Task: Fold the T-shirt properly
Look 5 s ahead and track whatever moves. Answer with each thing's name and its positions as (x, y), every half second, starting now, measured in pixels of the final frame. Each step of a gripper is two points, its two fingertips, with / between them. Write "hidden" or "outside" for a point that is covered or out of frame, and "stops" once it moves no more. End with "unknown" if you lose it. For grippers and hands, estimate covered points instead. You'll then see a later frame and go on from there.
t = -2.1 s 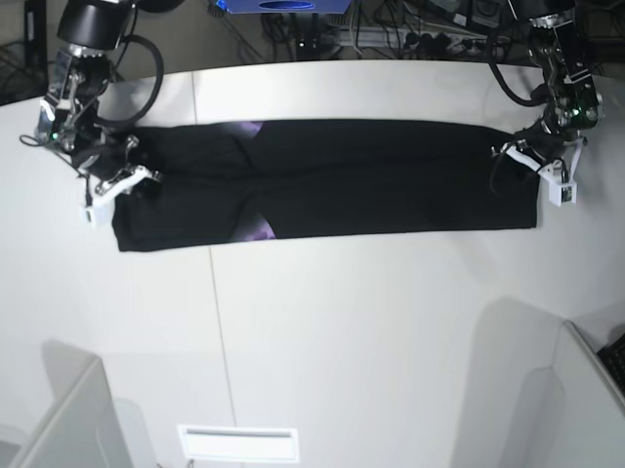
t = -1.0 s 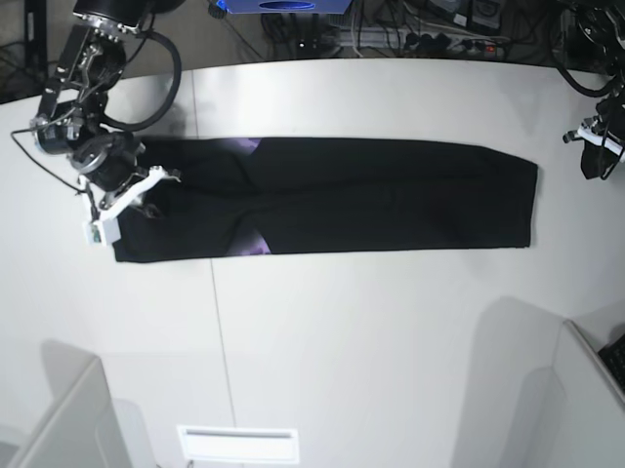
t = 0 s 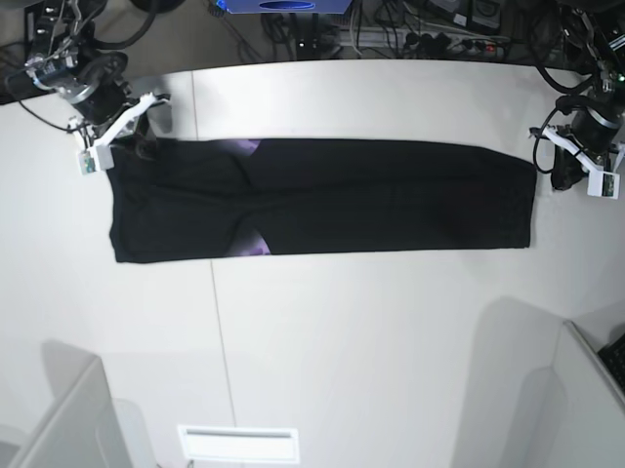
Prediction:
black T-shirt with purple and orange print: (317, 198) (317, 198) (317, 198) (317, 198) (324, 196) (330, 195) (328, 195) (325, 196) (320, 196) (313, 197) (306, 197)
robot's left gripper: (553, 189)/(553, 189) (562, 198)/(521, 193) (563, 187)/(527, 188) (545, 200)/(507, 200) (527, 204)/(499, 204) (535, 195)/(531, 196) (549, 202)/(545, 202) (472, 202)/(467, 201) (406, 210)/(401, 209) (358, 215)/(353, 213) (352, 212)/(347, 210)
robot's right gripper: (151, 164)/(150, 164) (151, 153)/(150, 153) stops

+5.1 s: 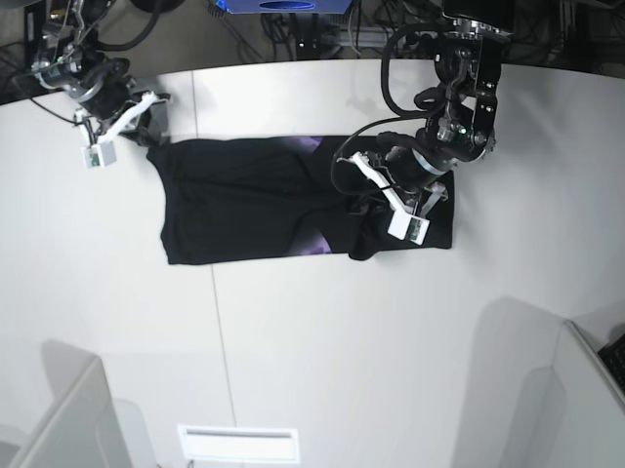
black T-shirt with purple and orange print: (305, 197) (305, 197) (305, 197) (305, 197) (305, 197) (305, 197) (305, 197) (304, 200) (303, 204) (303, 209) (322, 208)
robot's left gripper: (352, 212)/(347, 210) (358, 213)/(343, 209) (323, 222)/(285, 206) (473, 225)/(473, 225) (555, 178)/(555, 178) (536, 177)/(535, 177) (519, 177)/(518, 177) (517, 176)/(517, 176) (482, 193)/(482, 193) (433, 213)/(432, 213) (430, 216)/(430, 216)
robot's right gripper: (153, 151)/(153, 151) (153, 151)/(153, 151) (153, 152)/(153, 152) (153, 186)/(152, 186) (165, 221)/(138, 210) (176, 218)/(152, 207) (205, 214)/(180, 206) (226, 216)/(204, 207) (182, 217)/(179, 216) (213, 241)/(209, 241) (276, 243)/(271, 244)

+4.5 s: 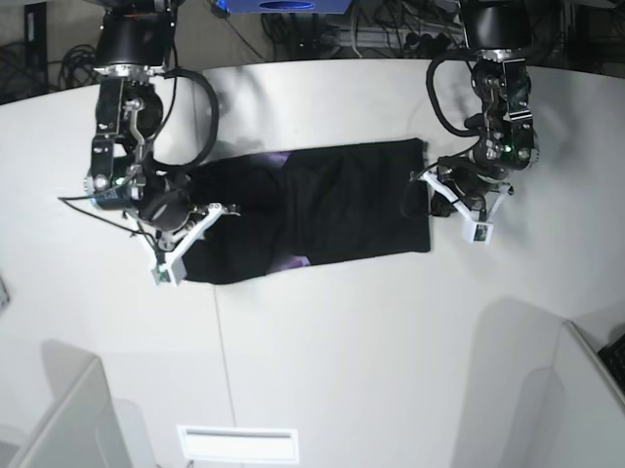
black T-shirt with purple and orange print: (303, 209) (322, 208) (341, 207) (360, 207) stops
robot's left gripper: (433, 213)/(432, 213) (430, 216)/(430, 216) (430, 216)/(430, 216) (434, 215)/(434, 215) (434, 215)/(434, 215) (435, 215)/(435, 215) (435, 215)/(435, 215) (448, 211)/(447, 211) (478, 190)/(478, 190) (528, 153)/(528, 153) (546, 144)/(546, 144)
robot's right gripper: (213, 241)/(209, 241) (276, 243)/(271, 244) (340, 235)/(335, 236) (375, 226)/(371, 228) (380, 220)/(376, 222) (396, 212)/(392, 213) (394, 218)/(390, 220) (391, 216)/(387, 217) (387, 219)/(383, 220) (403, 226)/(366, 232) (414, 218)/(379, 224)

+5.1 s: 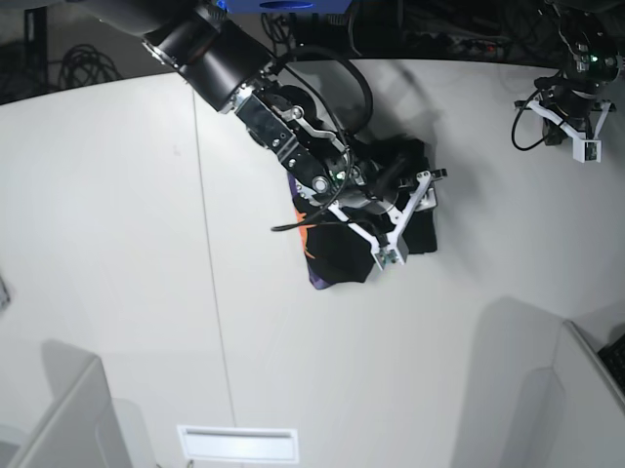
black T-shirt with purple and orange print: (361, 211) (363, 213) (369, 212) (370, 212) (370, 212) (370, 212) (370, 212) (370, 212) (353, 214) (344, 211) (324, 203)
robot's left gripper: (546, 145)/(546, 145) (546, 147)/(546, 147) (545, 144)/(545, 144) (533, 155)/(533, 155) (534, 177)/(534, 177) (521, 198)/(479, 199) (456, 208)/(419, 210) (433, 213)/(394, 216) (395, 211)/(384, 210) (384, 219)/(377, 215) (357, 222)/(353, 214)
robot's right gripper: (427, 213)/(392, 220) (494, 185)/(463, 209) (378, 255)/(378, 255) (412, 182)/(411, 182) (433, 170)/(433, 170) (328, 197)/(328, 197) (316, 183)/(316, 183) (296, 187)/(296, 187) (246, 170)/(246, 170) (180, 161)/(180, 161) (132, 146)/(132, 146)

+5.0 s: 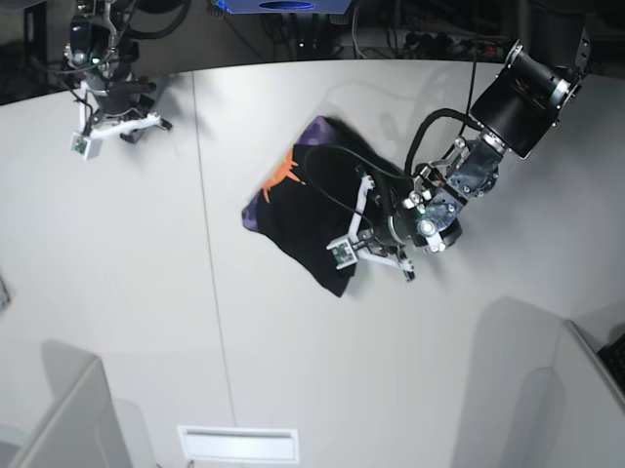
black T-shirt with purple and orange print: (324, 203) (299, 179) (293, 162) (285, 157) (282, 156) (280, 162) (278, 170) stops
robot's left gripper: (357, 222)/(353, 214) (325, 208)/(325, 199) (306, 198)/(308, 189) (289, 197)/(292, 188) (285, 196)/(288, 187) (270, 197)/(272, 188) (269, 232)/(275, 206) (270, 312)/(263, 269) (364, 278)/(364, 278) (385, 216)/(385, 216) (388, 159)/(388, 159)
robot's right gripper: (132, 146)/(132, 146) (115, 135)/(114, 135) (126, 124)/(126, 124) (165, 133)/(165, 133) (209, 132)/(209, 132) (202, 124)/(202, 124) (201, 122)/(201, 121) (201, 123)/(201, 122) (158, 131)/(158, 131) (123, 168)/(123, 168) (128, 141)/(128, 141)

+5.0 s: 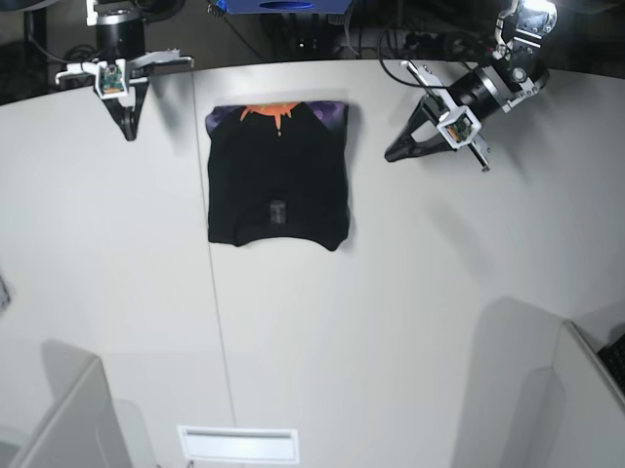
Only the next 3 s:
robot's left gripper: (388, 159)/(388, 159) (389, 76)/(389, 76) (401, 10)/(401, 10) outside outside outside outside
robot's right gripper: (128, 141)/(128, 141) (119, 80)/(119, 80) outside outside outside (192, 8)/(192, 8) (205, 13)/(205, 13)

